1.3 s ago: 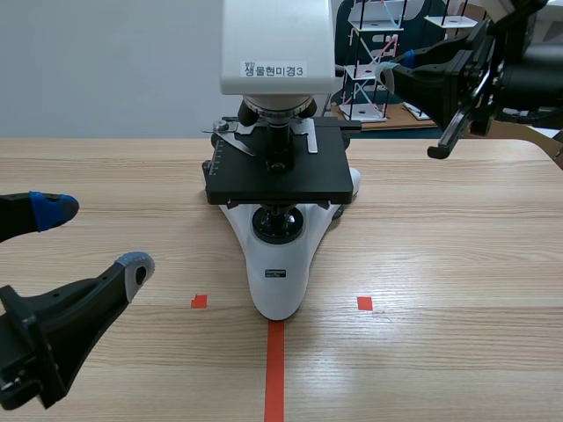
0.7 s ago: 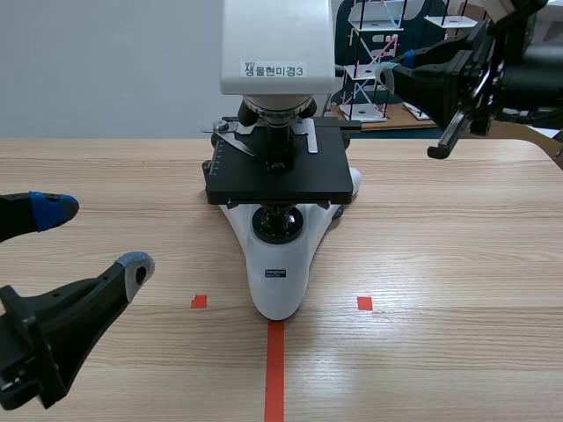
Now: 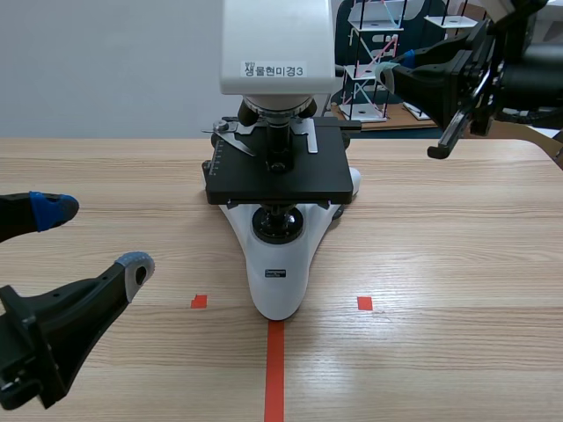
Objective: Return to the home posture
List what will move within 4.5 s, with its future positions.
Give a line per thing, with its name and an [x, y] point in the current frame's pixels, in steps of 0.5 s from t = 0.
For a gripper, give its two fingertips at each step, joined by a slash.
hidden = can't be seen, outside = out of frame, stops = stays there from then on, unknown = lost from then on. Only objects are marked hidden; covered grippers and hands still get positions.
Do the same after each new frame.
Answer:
robot's right gripper: [391, 71]/[392, 70] [410, 100]/[443, 75] [423, 214]/[500, 164] [429, 231]/[502, 174] [428, 229]/[501, 172] [428, 228]/[501, 171] [428, 227]/[501, 170] [428, 228]/[501, 170] [429, 223]/[502, 165] [431, 214]/[505, 156]

